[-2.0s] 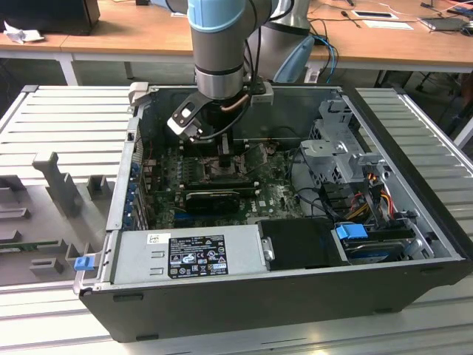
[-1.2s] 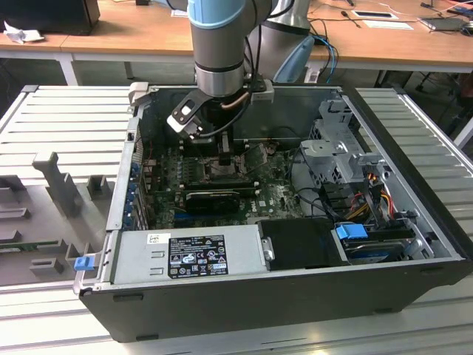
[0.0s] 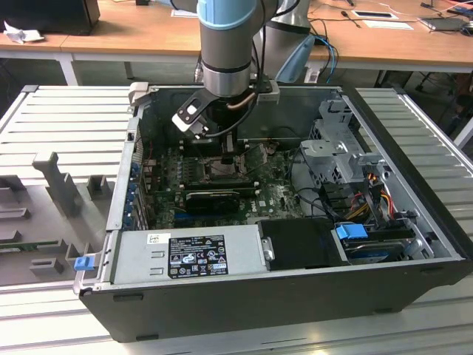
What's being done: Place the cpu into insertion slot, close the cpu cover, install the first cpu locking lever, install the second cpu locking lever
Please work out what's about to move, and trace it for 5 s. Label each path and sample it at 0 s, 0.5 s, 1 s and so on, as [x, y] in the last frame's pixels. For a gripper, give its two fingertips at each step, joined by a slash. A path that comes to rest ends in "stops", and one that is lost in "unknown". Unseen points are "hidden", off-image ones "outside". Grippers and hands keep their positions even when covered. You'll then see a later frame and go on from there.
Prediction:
gripper: [227, 164]/[227, 164] [227, 163]/[227, 162] [228, 160]/[228, 159] [228, 159]/[228, 159] [230, 159]/[229, 159] [230, 157]/[230, 157] [231, 156]/[231, 156] [232, 155]/[232, 155] [232, 153]/[232, 153] [234, 151]/[234, 151] [235, 150]/[235, 150]

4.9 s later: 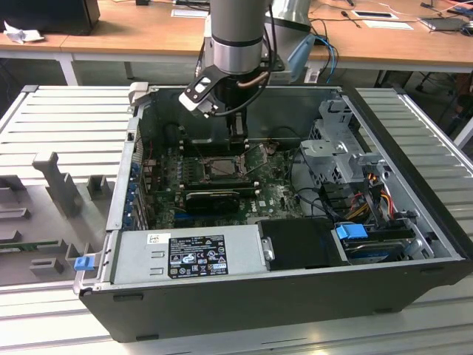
gripper: [235, 150]/[235, 150] [237, 150]/[237, 150] [240, 150]/[240, 150] [243, 150]/[243, 150] [247, 149]/[247, 149] [249, 146]/[249, 146] [252, 146]/[252, 146] [257, 146]/[257, 146] [263, 146]/[263, 146] stops

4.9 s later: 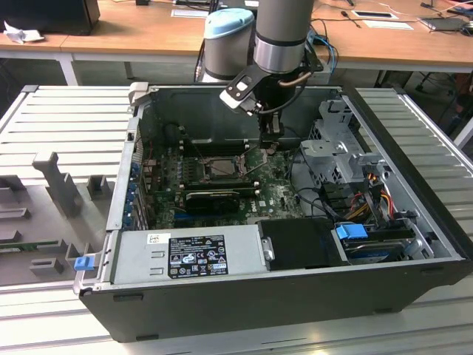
gripper: [265, 149]/[265, 149] [270, 149]/[270, 149] [276, 151]/[276, 150] [275, 154]/[275, 154] [271, 154]/[271, 154] [269, 154]/[269, 154] [268, 154]/[268, 154] [267, 154]/[267, 154] [267, 154]/[266, 154] [264, 154]/[264, 154] [260, 155]/[260, 154]

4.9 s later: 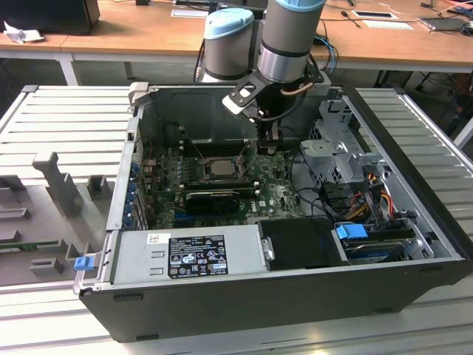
metal CPU socket cover: [248, 157] [246, 156] [243, 156] [241, 156] [240, 156] [234, 159] [223, 167] stops
gripper: [261, 154]/[261, 154] [257, 155]/[257, 154] [254, 155]/[254, 154] [251, 155]/[251, 155] [248, 155]/[248, 155] [244, 155]/[244, 155] [240, 155]/[240, 155] [238, 158]/[238, 157] [231, 160]/[231, 160] [225, 160]/[225, 160] [222, 160]/[222, 160]

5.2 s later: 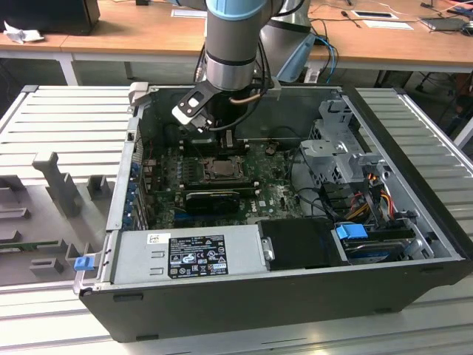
gripper: [222, 160]/[222, 160] [222, 158]/[222, 158] [222, 157]/[222, 156] [222, 154]/[222, 154] [222, 152]/[222, 152] [222, 148]/[222, 148] stops

